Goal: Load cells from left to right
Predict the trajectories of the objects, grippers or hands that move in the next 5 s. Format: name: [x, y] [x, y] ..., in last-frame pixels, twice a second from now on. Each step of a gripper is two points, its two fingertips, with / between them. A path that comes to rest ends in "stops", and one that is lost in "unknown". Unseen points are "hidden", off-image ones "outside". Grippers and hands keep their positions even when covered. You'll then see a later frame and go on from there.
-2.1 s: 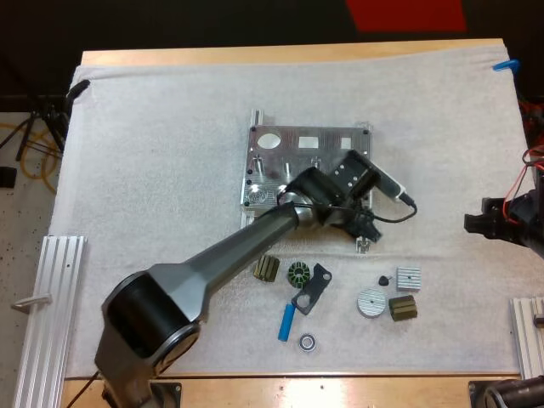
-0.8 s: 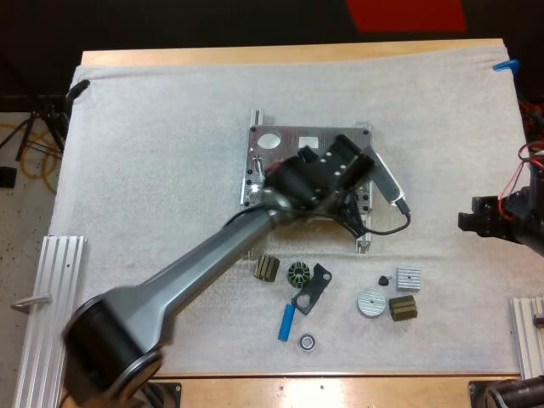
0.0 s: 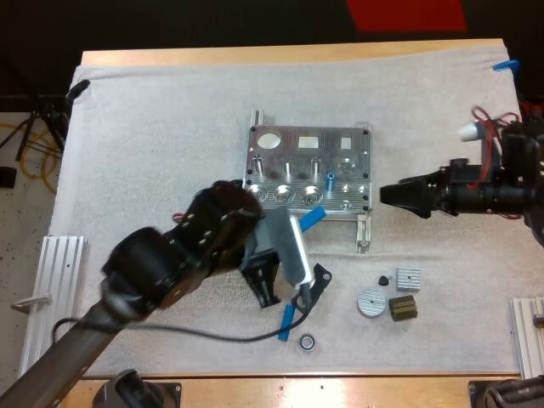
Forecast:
blue cylindrical battery cell: [306, 222] [303, 228] [303, 229] [310, 231] [311, 231] [308, 218] [309, 185] [336, 170] [350, 172] [353, 181] hidden
robot's left gripper: [292, 226]/[299, 240] [287, 232]/[293, 246] [285, 239]/[291, 254] [295, 233]/[302, 248] [296, 234]/[302, 250] [268, 214]/[288, 254] [185, 223]/[221, 254] [187, 232]/[222, 261] [193, 233]/[227, 262] stops
robot's right gripper: [382, 197]/[399, 178] [333, 232]/[328, 211] [326, 226]/[323, 210] [324, 230]/[317, 214] [320, 228]/[317, 222] [314, 217]/[314, 211] [314, 185]/[318, 179] [340, 166]/[350, 160] [348, 166]/[358, 160] [347, 179]/[355, 171] [348, 183]/[356, 176]

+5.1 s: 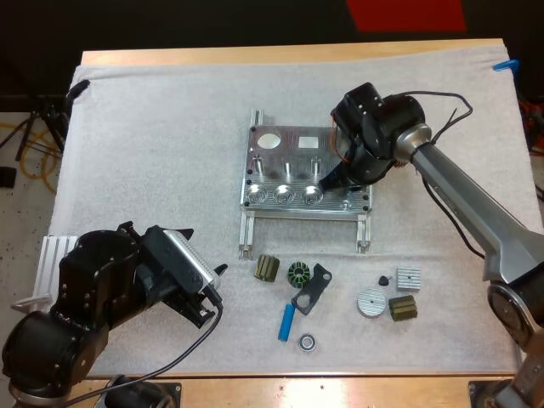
robot's left gripper: [193, 233]/[227, 262] [193, 233]/[227, 262] [193, 233]/[227, 262] [193, 233]/[227, 262] [193, 233]/[227, 262] [192, 234]/[227, 263] [218, 274]/[247, 306] [253, 303]/[285, 324] [272, 313]/[302, 328] [278, 316]/[306, 333] [285, 320]/[294, 326]
robot's right gripper: [349, 183]/[358, 175] [346, 180]/[355, 172] [346, 181]/[354, 173] [344, 182]/[353, 175] [337, 187]/[358, 168] [349, 163]/[373, 140] [380, 239]/[403, 210] [398, 278]/[423, 250] [398, 278]/[423, 250] [398, 278]/[423, 250] [395, 274]/[420, 245]

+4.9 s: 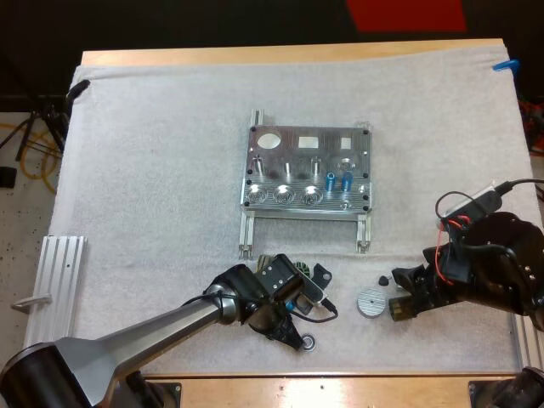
blue cylindrical battery cell: [285, 318] [273, 309] [257, 310] [252, 311] [253, 311] [261, 298] [295, 226] hidden hidden hidden hidden
robot's left gripper: [284, 319]/[296, 327] [272, 306]/[281, 315] [252, 309]/[261, 321] [249, 309]/[257, 321] [250, 310]/[258, 322] [249, 308]/[260, 325] [209, 287]/[244, 327] [213, 267]/[253, 303] stops
robot's right gripper: [397, 277]/[422, 248] [389, 269]/[414, 240] [353, 281]/[369, 251] [281, 299]/[289, 271] [250, 318]/[256, 293] [251, 309]/[254, 298] [291, 226]/[299, 215] [347, 177]/[356, 169] [361, 177]/[370, 169] [361, 181]/[369, 173] [358, 183]/[367, 175]

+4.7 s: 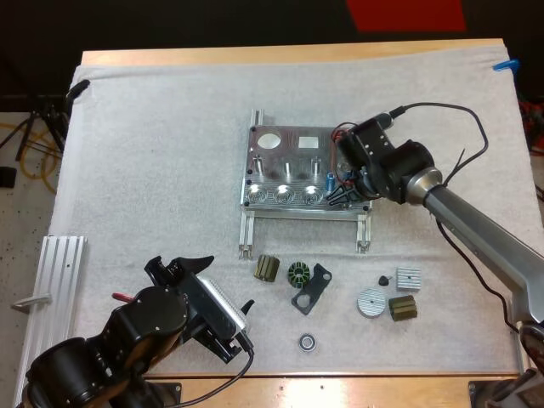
robot's right gripper: [360, 182]/[369, 174] [359, 184]/[367, 176] [360, 188]/[368, 180] [359, 180]/[368, 172] [364, 178]/[373, 171] [364, 179]/[374, 172] [364, 184]/[385, 169] [359, 179]/[380, 163] [356, 180]/[377, 164] [352, 174]/[373, 157] [366, 161]/[389, 145]

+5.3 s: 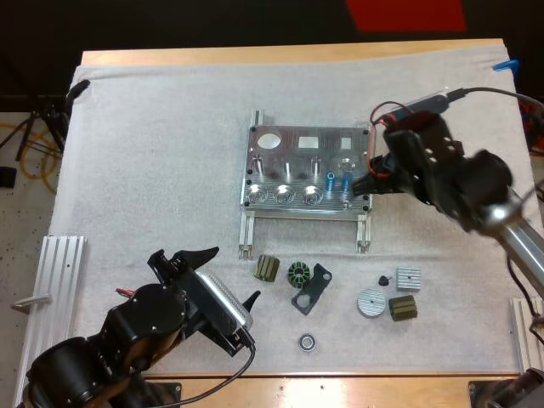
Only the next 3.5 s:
robot's left gripper: [219, 256]/[260, 292] [170, 200]/[219, 220] [99, 185]/[157, 193] [65, 283]/[132, 296] [76, 354]/[137, 362] [95, 305]/[151, 311] [115, 283]/[168, 290] [115, 283]/[168, 290]
robot's right gripper: [375, 166]/[400, 148] [416, 145]/[446, 127] [520, 146]/outside outside outside [531, 288]/outside [512, 284]/outside [512, 284]/outside

